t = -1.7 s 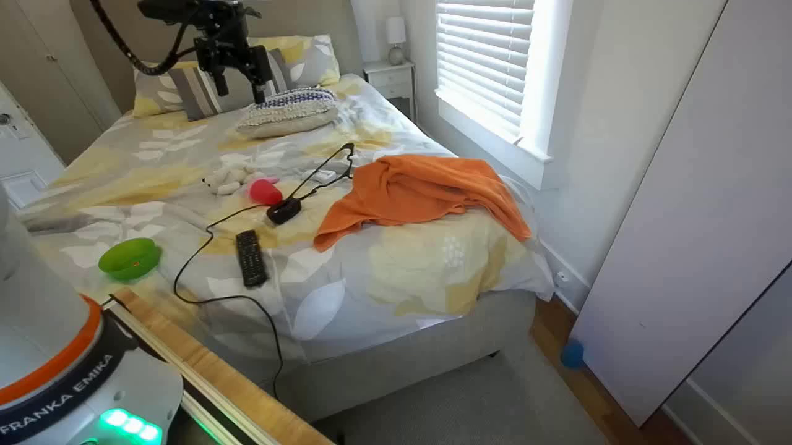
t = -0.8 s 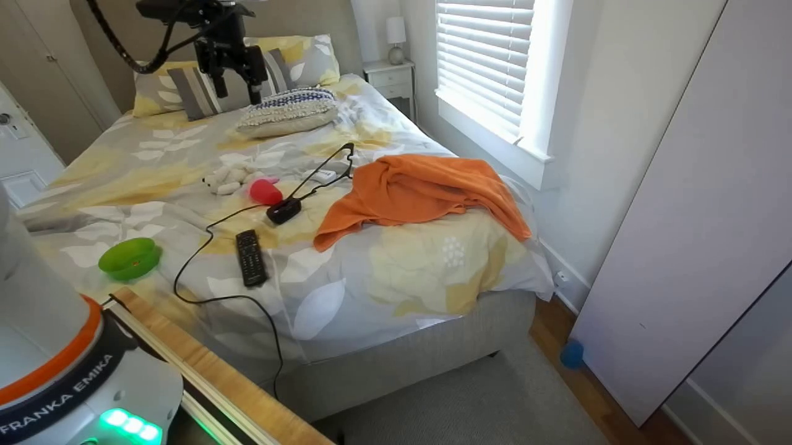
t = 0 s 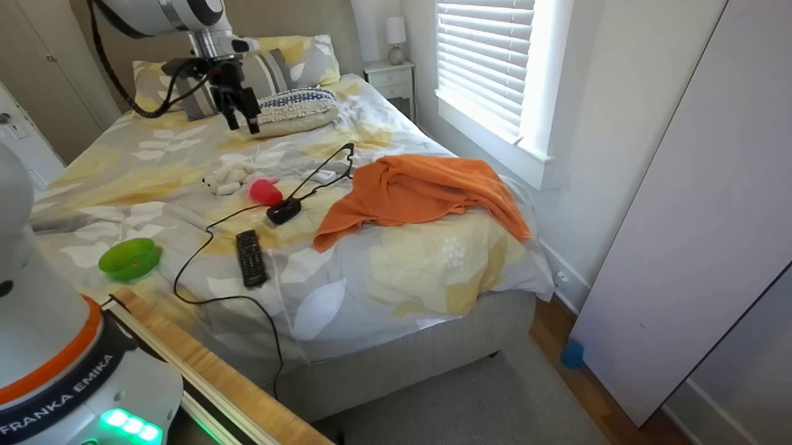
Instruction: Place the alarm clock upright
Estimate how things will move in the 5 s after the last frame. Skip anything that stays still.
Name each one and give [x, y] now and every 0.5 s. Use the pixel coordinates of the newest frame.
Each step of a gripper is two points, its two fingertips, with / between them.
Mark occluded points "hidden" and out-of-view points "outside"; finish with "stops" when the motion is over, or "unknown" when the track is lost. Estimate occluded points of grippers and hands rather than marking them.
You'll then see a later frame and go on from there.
gripper: [257, 132]/[237, 129] [261, 133]/[242, 130] [269, 146]/[250, 143] [287, 175]/[270, 171] [297, 191]/[281, 186] [299, 199]/[284, 194] [302, 204]/[288, 199] [299, 207]/[285, 203] [298, 211]/[287, 208] [298, 211]/[287, 208] [305, 196]/[294, 194]

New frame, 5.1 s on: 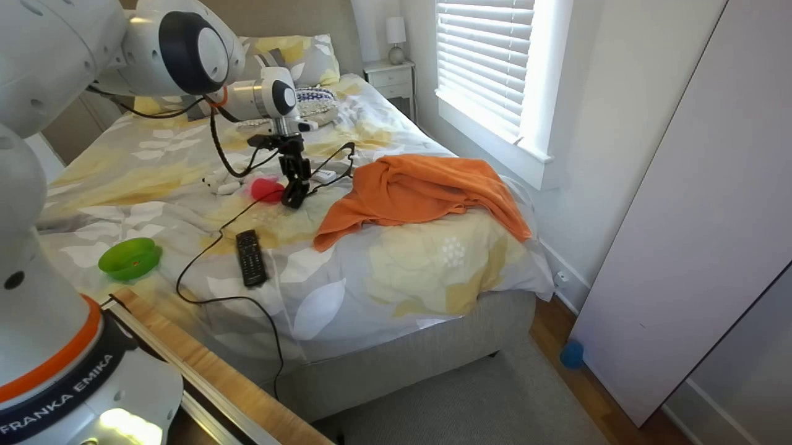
black alarm clock: [295, 194] [301, 186] [306, 184] [302, 182] [301, 182] [302, 185] [309, 189] [313, 198] [309, 204] [298, 209] [297, 211]
gripper: [307, 191]/[296, 189] [314, 180]/[304, 177] [320, 176]/[312, 172] [309, 176]/[302, 171] [309, 177]/[302, 171] [307, 179]/[300, 172] [312, 180]/[306, 172] [314, 193]/[308, 185] [310, 198]/[304, 191] [300, 210]/[294, 203] [296, 211]/[289, 203]

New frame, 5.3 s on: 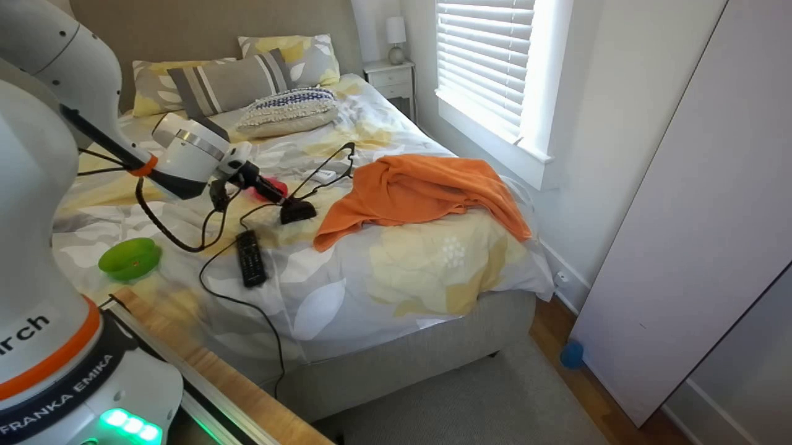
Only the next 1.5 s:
gripper: [289, 204]/[281, 195] [287, 185]/[272, 176] [283, 181]/[259, 175] [281, 174]/[252, 172]

